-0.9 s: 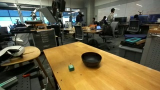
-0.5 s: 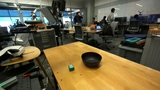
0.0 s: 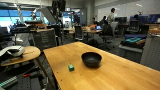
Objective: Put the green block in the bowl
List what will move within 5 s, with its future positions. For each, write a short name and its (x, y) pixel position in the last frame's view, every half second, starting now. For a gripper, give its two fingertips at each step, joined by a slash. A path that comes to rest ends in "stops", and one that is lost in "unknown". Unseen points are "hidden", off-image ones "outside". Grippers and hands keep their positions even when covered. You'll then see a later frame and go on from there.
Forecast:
gripper: (60, 17)/(55, 16) (60, 18)/(54, 16) (61, 24)/(56, 22) (63, 34)/(58, 32) (61, 43)/(58, 40) (65, 49)/(62, 46) (67, 57)/(64, 53) (66, 64)/(64, 59) (67, 67)/(65, 61) (68, 69)/(66, 63) (71, 70)/(69, 64)

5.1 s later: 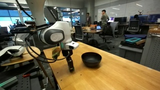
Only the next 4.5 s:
green block: (71, 68) (72, 65) (73, 62) (78, 57) (84, 53) (87, 57) (89, 61) stops
gripper: (72, 71)/(69, 66) (73, 70)/(71, 67) (73, 64)/(71, 62) (77, 55)/(74, 54) (85, 53)/(82, 51) (88, 59)/(85, 57) (91, 63)/(88, 60) (95, 61)/(89, 56) (95, 54)/(89, 50) (94, 43)/(87, 40)

